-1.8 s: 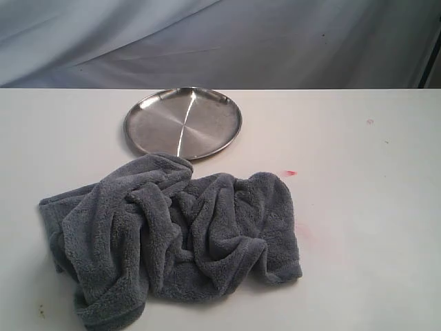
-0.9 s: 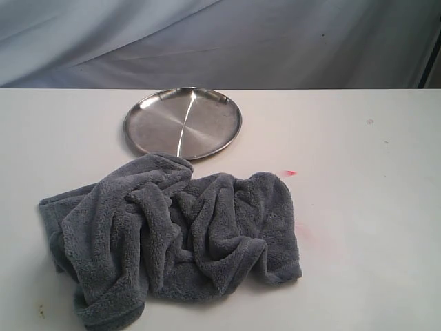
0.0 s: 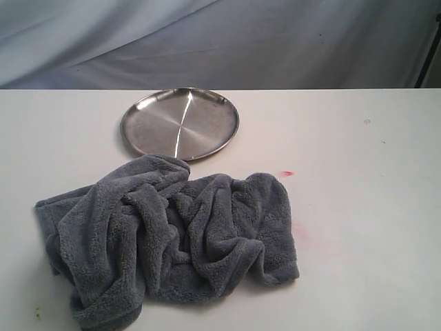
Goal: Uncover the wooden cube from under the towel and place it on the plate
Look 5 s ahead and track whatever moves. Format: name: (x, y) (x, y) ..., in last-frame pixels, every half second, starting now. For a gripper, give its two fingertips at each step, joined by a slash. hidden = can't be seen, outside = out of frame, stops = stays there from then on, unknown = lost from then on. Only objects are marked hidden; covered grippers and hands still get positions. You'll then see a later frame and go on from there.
robot's right gripper: outside outside outside outside outside (375, 286)/(375, 286) (221, 259)/(221, 259) (172, 257)/(172, 257) (197, 168)/(197, 168) (124, 159)/(124, 159) outside

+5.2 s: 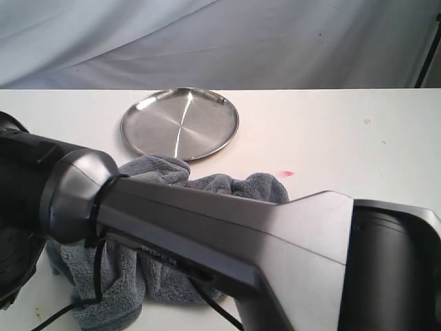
robot's right gripper: outside (24, 316)/(24, 316) (104, 312)/(104, 312) (237, 224)/(237, 224) (190, 173)/(190, 173) (83, 191)/(83, 191) (42, 268)/(42, 268) (162, 293)/(162, 293) (240, 161)/(240, 161) (127, 179)/(128, 179) (77, 204)/(119, 171)

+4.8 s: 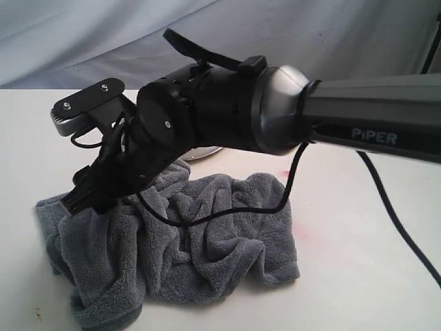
gray towel: (165, 236) (165, 236) (165, 237) (163, 230) (166, 203) (216, 207) (240, 225) (238, 233) (243, 240) (255, 249) (259, 251)
robot's right gripper: (88, 199)/(126, 173) (85, 224)/(121, 191) (102, 215)/(114, 204) (98, 193)/(102, 189) (103, 83)/(109, 79) (215, 87)/(220, 83) (268, 166)/(272, 162) (254, 189)/(262, 184) (238, 182)/(272, 164) (213, 142)/(250, 125) (115, 187)/(150, 156)

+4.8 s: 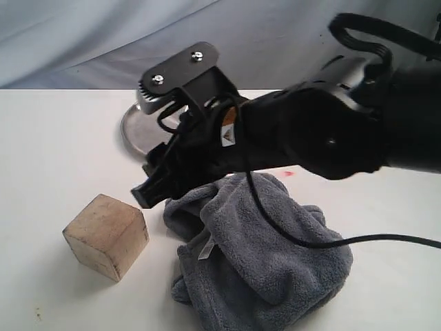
wooden cube: (106, 237) (106, 237) (106, 237) (106, 237) (106, 237) (106, 238) (106, 241) (111, 231) (125, 197) (142, 156) (168, 102)
robot's right gripper: (151, 169)/(187, 143) (97, 207)/(132, 173) (73, 223)/(128, 164) (46, 233)/(101, 180) (54, 240)/(106, 189) (75, 264)/(122, 213) (74, 262)/(124, 216) (75, 254)/(122, 218) (69, 241)/(118, 205) (113, 156)/(161, 137) (141, 91)/(185, 84)

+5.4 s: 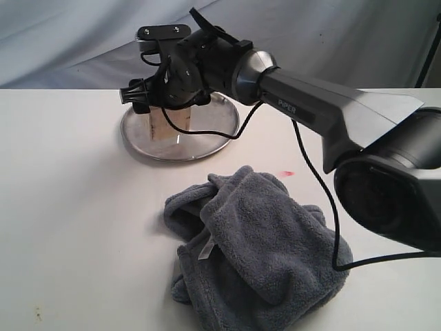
wooden cube: (169, 114) (194, 127) (221, 111) (223, 113) (211, 106) (206, 113) (205, 109) (205, 106) (205, 110) stops
robot's right gripper: (140, 102)/(182, 96) (167, 123)/(207, 112) (202, 103)/(240, 94) (206, 102)/(240, 94) (194, 100)/(226, 91) (190, 109)/(220, 97) (191, 106)/(220, 93) (191, 103)/(220, 88) (190, 101)/(220, 85) (187, 78)/(220, 63) (239, 39)/(254, 35)

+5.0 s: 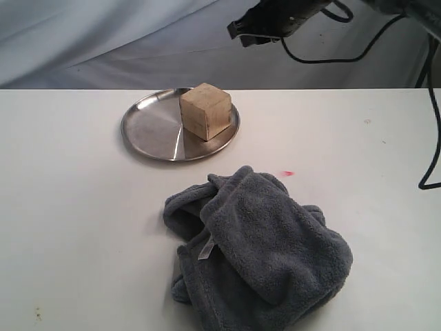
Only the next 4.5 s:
robot's right gripper: (239, 39)/(254, 35) (274, 32)/(274, 32) (337, 5)/(337, 5) outside outside outside outside outside outside outside

